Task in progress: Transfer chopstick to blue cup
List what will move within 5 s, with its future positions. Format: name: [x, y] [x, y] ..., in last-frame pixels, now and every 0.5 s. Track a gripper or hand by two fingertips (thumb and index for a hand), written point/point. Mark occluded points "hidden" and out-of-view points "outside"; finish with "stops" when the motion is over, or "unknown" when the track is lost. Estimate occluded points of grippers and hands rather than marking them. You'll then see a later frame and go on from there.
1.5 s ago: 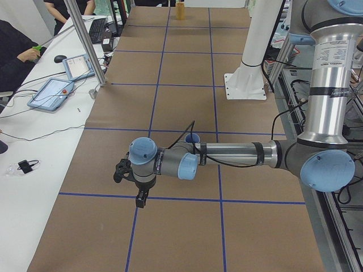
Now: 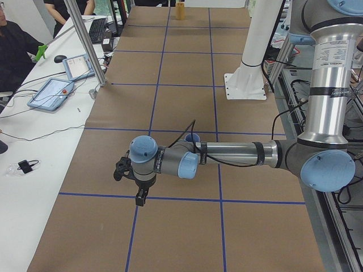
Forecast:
blue cup: [192, 143] [192, 143] [192, 143] [192, 143] [192, 143] [192, 143] [192, 143] [191, 143] [190, 142] [190, 142] [182, 129]
robot's left gripper: [143, 202]/[150, 182] [143, 200]/[150, 181] [143, 183]/[150, 165] [156, 160]/[159, 143] [176, 154]/[177, 138] [185, 152]/[185, 136] [189, 151]/[189, 136] [190, 152]/[191, 137] [190, 154]/[190, 140] [189, 148]/[189, 145] [189, 145]/[189, 144]

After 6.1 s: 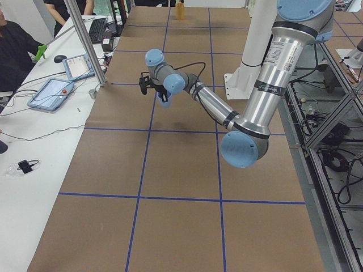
blue cup: [164, 99] [165, 92] [167, 84] [168, 79] stops
robot's left gripper: [166, 101]/[166, 101] [164, 82]/[164, 81] [165, 78]/[164, 78] [169, 79]/[169, 79] [170, 80]/[170, 79] [169, 79]/[167, 71] [167, 81]/[165, 71] [165, 84]/[164, 74] stops
robot's right gripper: [182, 4]/[182, 0] [183, 4]/[183, 0] [182, 3]/[182, 0] [183, 3]/[183, 0] [183, 3]/[183, 0] [183, 3]/outside outside outside outside outside outside

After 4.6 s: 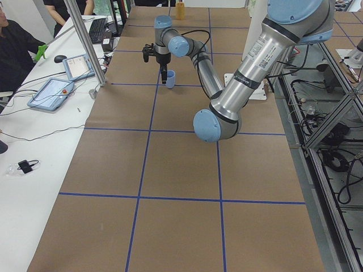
robot's right gripper: outside outside outside [173, 1]/[182, 1] [175, 2]/[184, 2] [177, 4]/[183, 4] [179, 3]/[180, 3] [181, 2]/[182, 2] outside outside outside

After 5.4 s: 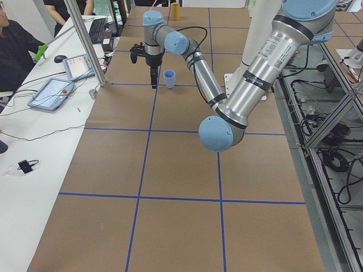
pink chopstick: [154, 4] [157, 11] [161, 21] [167, 36] [172, 51] [175, 58] [176, 60] [174, 67] [173, 75] stops
robot's left gripper: [154, 88]/[155, 77] [150, 94]/[152, 83] [148, 103]/[151, 91] [146, 117]/[151, 104] [145, 124]/[150, 110] [144, 126]/[148, 112] stops
robot's right gripper: outside [160, 6]/[160, 6] [166, 17]/[167, 17] [176, 34]/[176, 34] [179, 52]/[180, 51] [180, 56]/[181, 56] [180, 58]/[181, 58] [178, 62]/[179, 61] [177, 65]/[181, 61] [171, 55]/[177, 51] [165, 36]/[167, 31]

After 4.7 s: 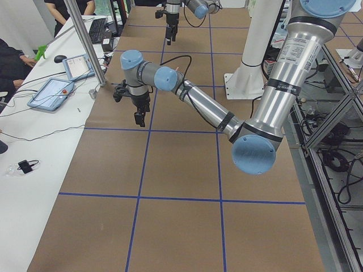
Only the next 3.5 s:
human hand on the left: [34, 59]/[36, 63] [34, 59]/[36, 63] [34, 59]/[36, 63] [34, 59]/[36, 63] [34, 59]/[36, 63] [34, 59]/[36, 63] [29, 59]/[32, 64] [22, 60]/[26, 66]
robot's left gripper: [143, 126]/[148, 112] [140, 126]/[146, 113] [136, 135]/[141, 120] [138, 160]/[144, 143] [152, 185]/[156, 166] [153, 197]/[157, 177] stops
robot's right gripper: [169, 47]/[174, 44] [163, 30]/[164, 25] [160, 15]/[160, 10] [164, 8]/[163, 4] [171, 7]/[171, 3] [175, 6]/[175, 1] stops

